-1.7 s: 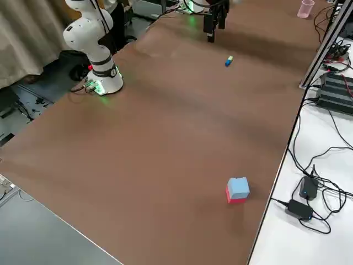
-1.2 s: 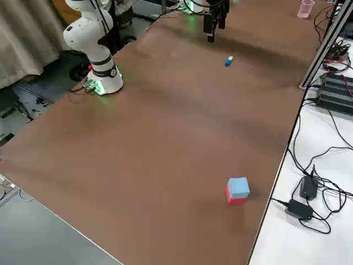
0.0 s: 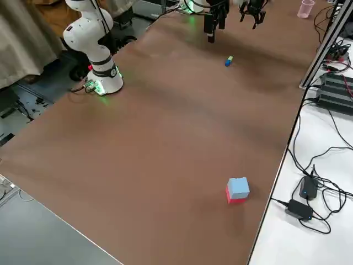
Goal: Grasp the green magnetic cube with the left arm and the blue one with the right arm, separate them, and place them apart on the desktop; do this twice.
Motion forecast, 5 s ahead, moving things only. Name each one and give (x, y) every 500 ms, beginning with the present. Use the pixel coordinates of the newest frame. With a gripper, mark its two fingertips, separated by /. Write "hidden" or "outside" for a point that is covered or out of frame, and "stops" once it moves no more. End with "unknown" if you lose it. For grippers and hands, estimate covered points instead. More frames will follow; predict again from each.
left gripper: (211, 43)/(222, 29) (212, 41)/(220, 28) (213, 44)/(222, 34) (216, 50)/(226, 44) (217, 53)/(230, 51) (218, 56)/(234, 58) (220, 58)/(235, 61) (221, 58)/(235, 62) (220, 58)/(233, 63) (221, 59)/(231, 63) (223, 61)/(229, 63)
right gripper: (241, 22)/(254, 29) (236, 33)/(248, 40) (230, 43)/(243, 49) (225, 52)/(238, 56) (225, 53)/(237, 57) (225, 55)/(237, 59) (225, 56)/(237, 59) (225, 56)/(238, 60) (226, 57)/(237, 61) (227, 57)/(235, 60) (228, 57)/(233, 59)

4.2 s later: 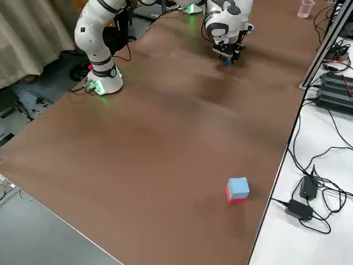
green magnetic cube: hidden hidden hidden hidden hidden (265, 43) (278, 43) (281, 46) (280, 49) (280, 52) (280, 53)
right gripper: (226, 57)/(237, 61) (227, 57)/(234, 60) (228, 57)/(233, 59) (228, 56)/(233, 59) (246, 48)/(251, 50) (263, 42)/(268, 43) (276, 41)/(281, 42) (265, 45)/(271, 47) (247, 50)/(255, 53) (230, 55)/(239, 59) (226, 57)/(235, 60)

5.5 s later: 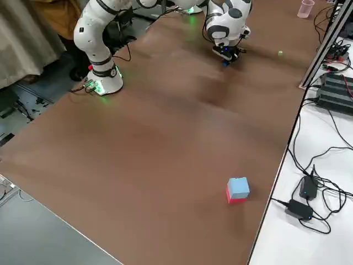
left gripper: (223, 62)/(229, 64) (223, 62)/(229, 64) (223, 62)/(229, 64) (223, 60)/(231, 63) (222, 56)/(235, 61) (221, 56)/(236, 59) (220, 58)/(236, 61) (219, 63)/(234, 67) stops
right gripper: (227, 59)/(233, 61) (227, 59)/(233, 61) (227, 59)/(232, 61) (230, 55)/(235, 57) (227, 43)/(232, 45) (208, 30)/(213, 32) (197, 22)/(201, 24) outside (236, 19)/(247, 24) (233, 34)/(243, 39) (229, 49)/(240, 53)

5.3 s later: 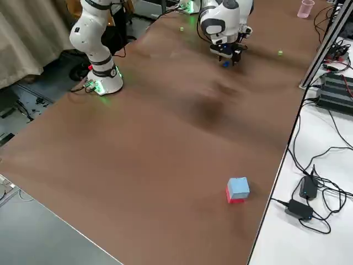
blue magnetic cube: (226, 65) (226, 65) (226, 65) (226, 65) (226, 63) (227, 61) (228, 59) (227, 59) (227, 59) (224, 58) (206, 54)
left gripper: (220, 61)/(233, 66) (220, 61)/(231, 65) (222, 61)/(230, 65) (224, 62)/(229, 65) (224, 61)/(230, 64) (225, 60)/(230, 63) (226, 59)/(231, 61) (225, 58)/(229, 60) (225, 58)/(230, 60) (222, 57)/(227, 58) (205, 54)/(208, 54)
right gripper: (227, 57)/(238, 62) (225, 59)/(235, 62) (226, 60)/(233, 63) (226, 61)/(232, 63) (227, 59)/(232, 61) (227, 58)/(232, 60) (227, 56)/(233, 59) stops

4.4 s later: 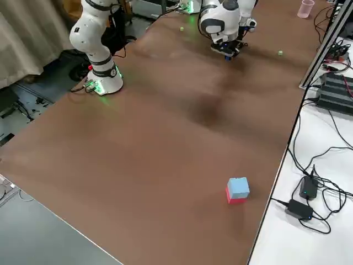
blue magnetic cube: (229, 57) (223, 59) (216, 61) (211, 62) stops
blue magnetic cube: (227, 59) (210, 55) (193, 51) (178, 49) (175, 53) (173, 57) (171, 60) stops
left gripper: (225, 57)/(231, 59) (209, 55)/(212, 55) (192, 52)/(193, 50) (178, 51)/(178, 47) (174, 54)/(175, 50) (170, 57)/(173, 53) (170, 58)/(174, 54) (176, 57)/(179, 51) (188, 60)/(191, 54) (199, 62)/(203, 56) (208, 64)/(213, 58)
right gripper: (227, 55)/(232, 57) (223, 54)/(231, 57) (220, 53)/(230, 57) (217, 52)/(229, 57) outside outside outside outside outside outside outside

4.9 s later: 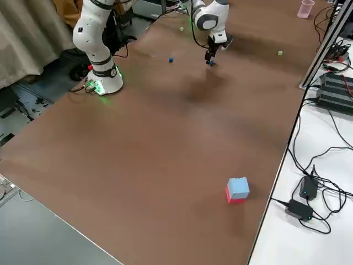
blue magnetic cube: (211, 62) (213, 63) (214, 63) (225, 59) (242, 52) (251, 63) (259, 72) (260, 79) (260, 85) stops
left gripper: (207, 63)/(213, 57) (210, 64)/(214, 59) (212, 65)/(215, 61) (224, 61)/(226, 58) (240, 54)/(242, 51) (251, 65)/(252, 61) (259, 74)/(260, 70) (259, 79)/(261, 74) (260, 84)/(262, 77) (266, 67)/(270, 58) (257, 51)/(263, 40)

